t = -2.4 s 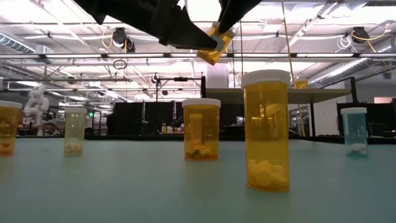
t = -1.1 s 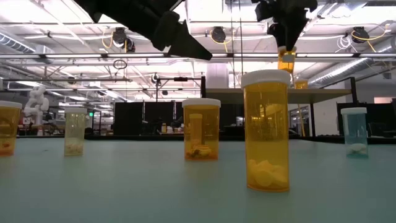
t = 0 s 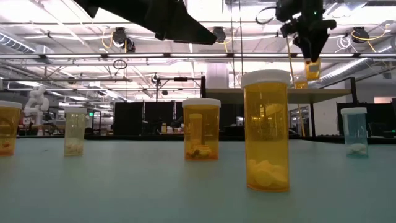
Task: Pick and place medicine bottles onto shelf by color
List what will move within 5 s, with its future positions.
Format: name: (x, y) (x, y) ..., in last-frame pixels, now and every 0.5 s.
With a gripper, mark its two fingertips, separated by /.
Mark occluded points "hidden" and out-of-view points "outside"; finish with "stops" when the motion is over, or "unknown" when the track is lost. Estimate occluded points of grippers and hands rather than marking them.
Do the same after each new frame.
orange pill bottle with white cap: (312, 68) (315, 72) (317, 77) stops
robot's left gripper: (214, 41)/(216, 39) (214, 41)/(216, 39) (214, 41)/(216, 39) (214, 41)/(216, 39) (215, 39)/(217, 37) (214, 36)/(210, 33) (197, 37)/(184, 31) (193, 33)/(184, 17) (191, 7)/outside (199, 72)/(201, 52) (199, 103)/(206, 102)
robot's right gripper: (313, 63)/(308, 64) (321, 73)/(315, 75) (318, 73)/(311, 75) (315, 70)/(307, 72) (306, 51)/(302, 52) (260, 13)/(256, 23) (237, 26)/(231, 35) (246, 24)/(238, 34) outside/(245, 7) outside outside

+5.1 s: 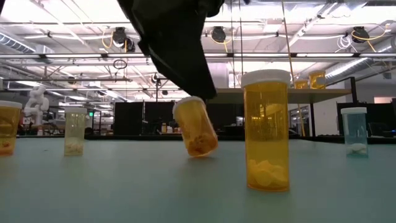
orange pill bottle with white cap: (196, 126) (198, 131) (201, 136) (200, 139) (199, 139) (199, 139) (200, 139) (202, 139) (213, 139) (217, 138) (214, 122)
robot's left gripper: (202, 98)/(211, 96) (208, 83)/(217, 76) (196, 89)/(208, 86) (166, 87)/(169, 105) (141, 32)/(145, 36) outside (130, 7)/(126, 7) (136, 24)/(136, 24) (137, 24)/(136, 22) (137, 21)/(136, 20) (137, 19)/(137, 16)
robot's right gripper: outside outside outside (232, 31)/(235, 46) (191, 58)/(204, 73) (170, 53)/(192, 81) (191, 122)/(224, 137) (188, 137)/(221, 146) (211, 148)/(239, 152) (229, 152)/(242, 152) (231, 136)/(241, 138)

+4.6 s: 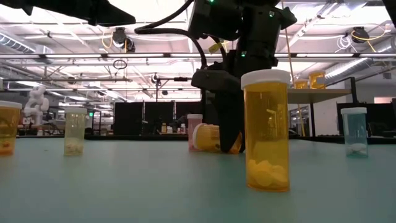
orange pill bottle with white cap: (218, 138) (213, 118) (208, 55) hidden hidden hidden hidden (228, 0) (223, 1) stops
robot's left gripper: (137, 21)/(136, 20) (137, 19)/(137, 16) (137, 18)/(135, 13) outside outside outside outside outside (226, 2)/outside outside (227, 0)/outside
robot's right gripper: (229, 152)/(242, 152) (229, 123)/(238, 127) (222, 60)/(227, 71) outside outside outside outside outside/(225, 5) (217, 3)/(219, 13) (217, 3)/(219, 14) (217, 13)/(221, 25)

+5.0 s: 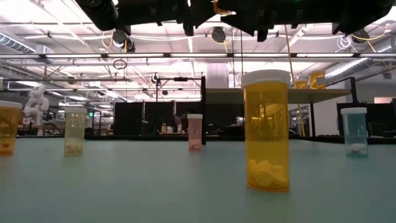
orange pill bottle with white cap: (223, 2) (221, 18) (220, 28) (220, 30) (219, 37) (217, 39) (217, 38) (218, 36) (218, 37) (219, 38) (229, 39)
robot's left gripper: (227, 0)/outside (224, 32)/(225, 23) (223, 39)/(224, 31) (223, 39)/(224, 32) (221, 45)/(222, 39) (219, 50)/(221, 43) (220, 48)/(221, 40) (221, 45)/(221, 37) (221, 45)/(221, 37) (212, 53)/(210, 41) (197, 59)/(195, 51)
robot's right gripper: (217, 13)/(221, 25) (252, 40)/(258, 54) outside/(244, 11) (234, 12)/(237, 26) (230, 21)/(231, 35) (218, 20)/(219, 32) (220, 27)/(219, 39) (220, 33)/(215, 43) (219, 35)/(216, 41) (226, 38)/(222, 44) (236, 38)/(232, 44)

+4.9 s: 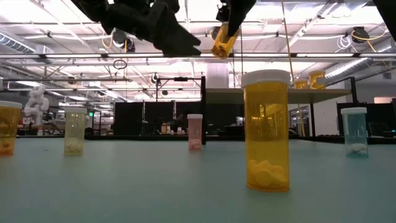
orange pill bottle with white cap: (226, 40) (243, 35) (260, 55) (274, 71) hidden hidden hidden hidden hidden hidden hidden
robot's left gripper: (201, 55)/(200, 45) (189, 62)/(189, 55) (190, 61)/(189, 54) (191, 59)/(190, 52) (194, 54)/(192, 46) (195, 51)/(193, 43) (195, 51)/(193, 43) (196, 50)/(194, 41) stops
robot's right gripper: (232, 38)/(227, 44) (246, 35)/(244, 39) (259, 54)/(258, 54) (281, 72)/(277, 70) (287, 78)/(282, 77) (284, 80)/(278, 80) (288, 88)/(281, 88) (284, 88)/(276, 86) (281, 87)/(274, 84) (280, 84)/(274, 80) (279, 59)/(281, 58)

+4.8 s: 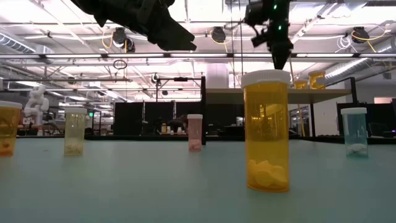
robot's left gripper: (197, 47)/(194, 39) (197, 48)/(194, 38) (194, 50)/(192, 37) (175, 52)/(172, 37) (147, 54)/(141, 33) (115, 14)/outside outside (7, 1)/outside outside outside outside
robot's right gripper: (279, 72)/(277, 69) (288, 31)/(290, 37) (291, 37)/(290, 46) (250, 35)/(246, 46) (242, 14)/(236, 25) outside/(242, 14) outside/(240, 5) outside/(240, 7) outside/(234, 5) stops

